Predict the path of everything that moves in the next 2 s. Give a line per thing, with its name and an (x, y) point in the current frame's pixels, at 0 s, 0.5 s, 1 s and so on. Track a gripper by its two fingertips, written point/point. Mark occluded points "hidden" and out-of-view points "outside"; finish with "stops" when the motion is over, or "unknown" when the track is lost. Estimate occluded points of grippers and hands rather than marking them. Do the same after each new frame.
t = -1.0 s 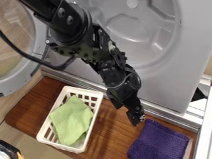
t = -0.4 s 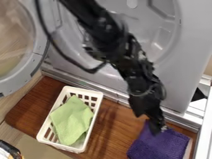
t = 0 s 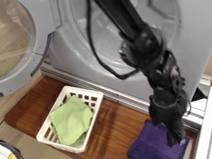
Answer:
purple cloth: (158, 145) (159, 145) (152, 144) (133, 142) (115, 140)
black robot gripper: (171, 146)/(180, 143) (167, 158)/(176, 158) (158, 157)/(168, 157) (140, 153)/(148, 153) (121, 148)/(129, 149)

